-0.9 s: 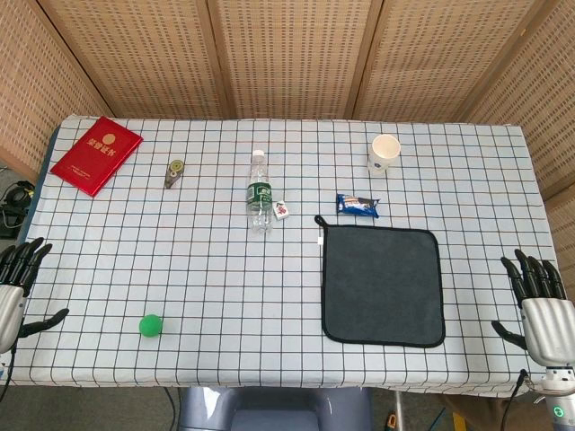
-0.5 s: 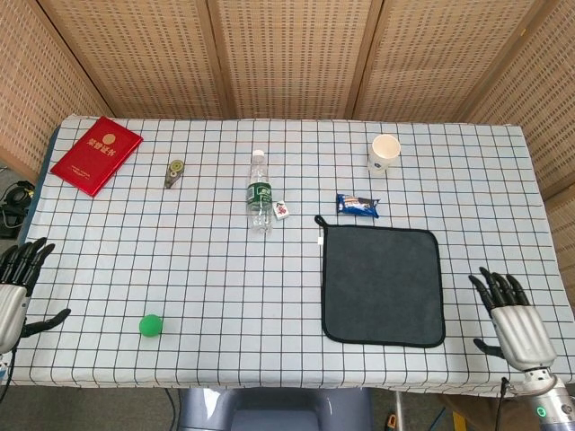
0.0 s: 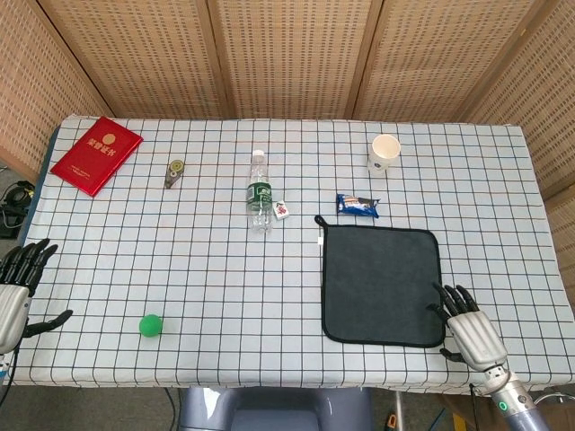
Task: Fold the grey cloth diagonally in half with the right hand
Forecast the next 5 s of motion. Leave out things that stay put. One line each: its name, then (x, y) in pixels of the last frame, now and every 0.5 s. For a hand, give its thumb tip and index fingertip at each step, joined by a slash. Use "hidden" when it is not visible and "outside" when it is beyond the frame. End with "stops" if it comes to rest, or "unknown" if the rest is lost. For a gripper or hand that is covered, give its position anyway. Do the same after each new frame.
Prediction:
grey cloth with yellow underside: (382, 285) (382, 285) (382, 285) (382, 284) (381, 283) (381, 283) (379, 281) (373, 276) (367, 270) (364, 266) (363, 265)
left robot hand: (72, 312)/(57, 246) (70, 311)/(53, 245) (69, 310)/(51, 244) (68, 310)/(50, 243) (69, 310)/(51, 244) (68, 311)/(50, 244) (67, 310)/(49, 243) (65, 308)/(46, 241) (61, 305)/(41, 238) (59, 302)/(38, 237) (58, 300)/(36, 236)
right robot hand: (441, 350)/(429, 306) (432, 351)/(420, 311) (431, 350)/(418, 311) (428, 344)/(418, 309) (428, 334)/(420, 309) (428, 331)/(422, 313) (417, 321)/(412, 306) (391, 288)/(386, 274) (360, 265)/(352, 249) (348, 250)/(340, 234) (343, 244)/(336, 229)

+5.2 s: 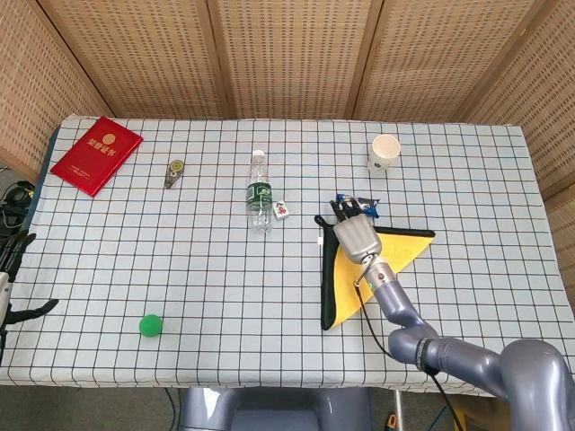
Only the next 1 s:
right robot hand: (341, 242)/(335, 228) (339, 240)/(332, 226) (335, 236)/(327, 215)

